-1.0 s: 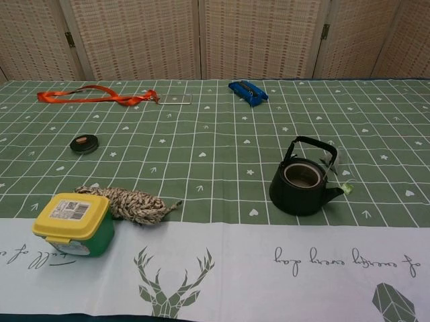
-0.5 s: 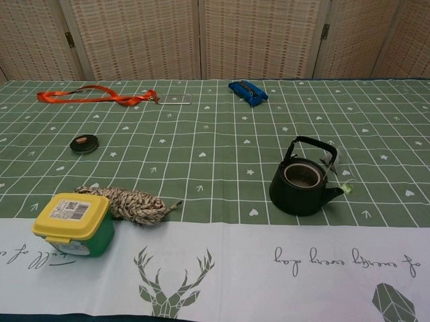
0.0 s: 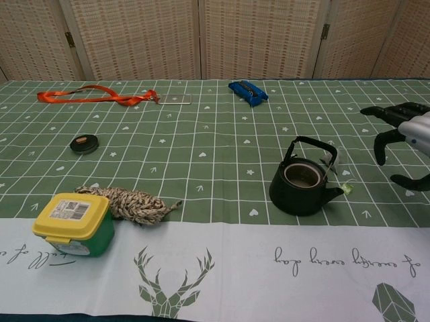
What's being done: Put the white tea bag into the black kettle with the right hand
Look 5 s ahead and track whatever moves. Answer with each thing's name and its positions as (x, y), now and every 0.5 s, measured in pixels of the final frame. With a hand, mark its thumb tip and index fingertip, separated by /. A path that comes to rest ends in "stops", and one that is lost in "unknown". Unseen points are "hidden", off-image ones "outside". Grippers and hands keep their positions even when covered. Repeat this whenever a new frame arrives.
white tea bag: (332, 160) (332, 160) (332, 160) (332, 160) (332, 160) (332, 160) (332, 160) (332, 160) (320, 152) (290, 152) (292, 151)
right robot hand: (392, 178)/(381, 164) (364, 190)/(355, 177) (351, 195)/(342, 183) (345, 192)/(336, 183) (343, 189)/(335, 181) (345, 188)/(338, 179) (346, 178)/(346, 172) (349, 143)/(351, 138) (340, 82)/(345, 76) (337, 46)/(342, 38) (336, 47)/(340, 39)

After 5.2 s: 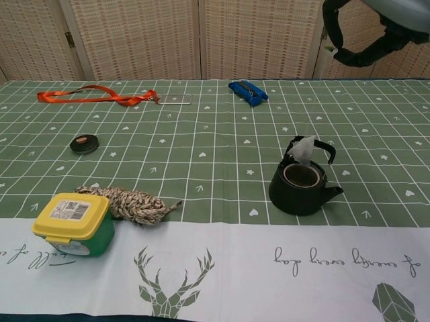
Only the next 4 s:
white tea bag: (302, 150) (299, 163) (299, 178) stops
right robot hand: (335, 55)/(339, 48) (329, 68)/(333, 60) (324, 104)/(327, 97) (310, 144)/(312, 137) (294, 171)/(294, 164) (287, 181)/(286, 174) (301, 190)/(253, 149) (346, 163)/(281, 85) outside

